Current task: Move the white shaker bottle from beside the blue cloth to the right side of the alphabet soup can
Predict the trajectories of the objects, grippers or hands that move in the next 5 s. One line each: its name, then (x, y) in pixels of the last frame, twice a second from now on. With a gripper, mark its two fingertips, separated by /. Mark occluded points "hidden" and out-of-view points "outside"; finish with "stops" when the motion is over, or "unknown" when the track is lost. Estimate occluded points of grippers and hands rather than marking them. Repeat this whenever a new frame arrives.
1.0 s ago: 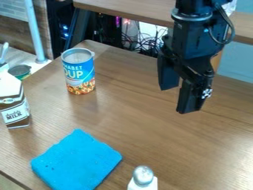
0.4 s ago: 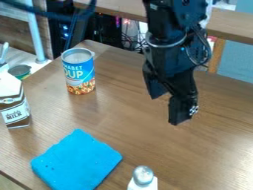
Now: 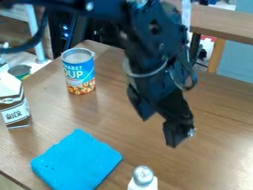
white shaker bottle with silver cap: (142, 186) (142, 186) (142, 186) (142, 186) hidden hidden (160, 154) (154, 95) (145, 83) stops
black robot gripper: (149, 118)/(174, 145) (135, 143)/(165, 164) (121, 169)/(156, 182) (117, 185)/(153, 189) (125, 189)/(149, 189) (135, 187)/(158, 189) (142, 158)/(165, 165) (136, 102)/(156, 110) (130, 88)/(147, 94) (129, 84)/(148, 90) (127, 81)/(148, 87)

